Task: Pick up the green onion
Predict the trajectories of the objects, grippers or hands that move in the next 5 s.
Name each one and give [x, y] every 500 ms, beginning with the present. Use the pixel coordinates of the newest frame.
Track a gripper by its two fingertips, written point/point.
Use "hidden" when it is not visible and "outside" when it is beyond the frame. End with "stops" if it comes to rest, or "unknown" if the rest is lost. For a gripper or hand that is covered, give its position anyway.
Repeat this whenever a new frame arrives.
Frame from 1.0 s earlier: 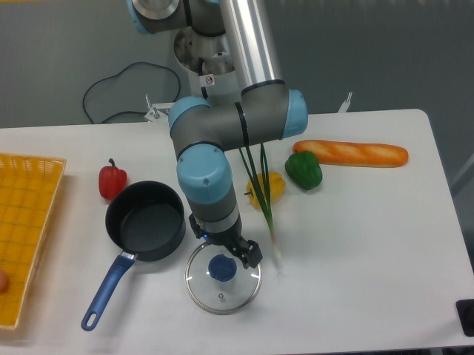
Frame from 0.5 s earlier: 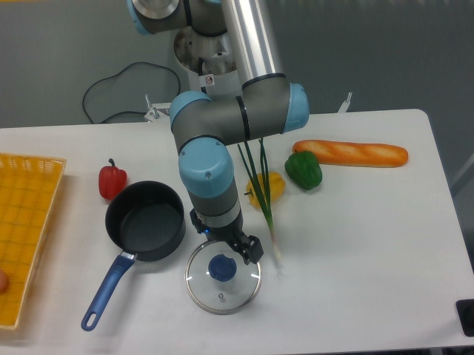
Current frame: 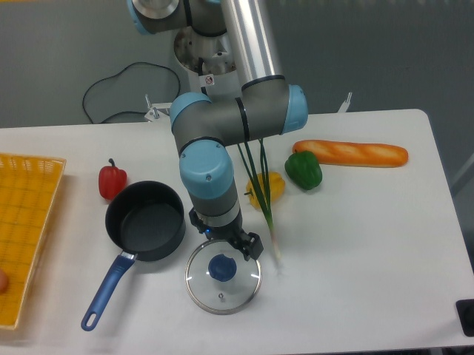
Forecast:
gripper: [249, 255]/[216, 234] [252, 249]/[217, 233] [269, 244]/[230, 234] [272, 244]/[233, 237] [293, 241]/[253, 237] [300, 247]/[260, 243] [298, 248]/[260, 244] [292, 248]/[265, 245] [288, 248]/[267, 246] [284, 248]/[272, 247] [288, 244]/[277, 243]

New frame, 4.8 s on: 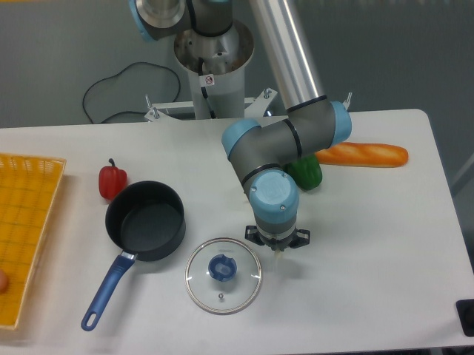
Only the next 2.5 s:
green onion: [269, 198] [267, 193] [265, 187] [264, 182] [264, 174] [264, 169]
gripper: [287, 245]/[276, 244] [278, 235]/[267, 234] [265, 223]/[255, 221] [259, 216]/[254, 216] [258, 206]/[253, 206] [252, 195]/[248, 193]

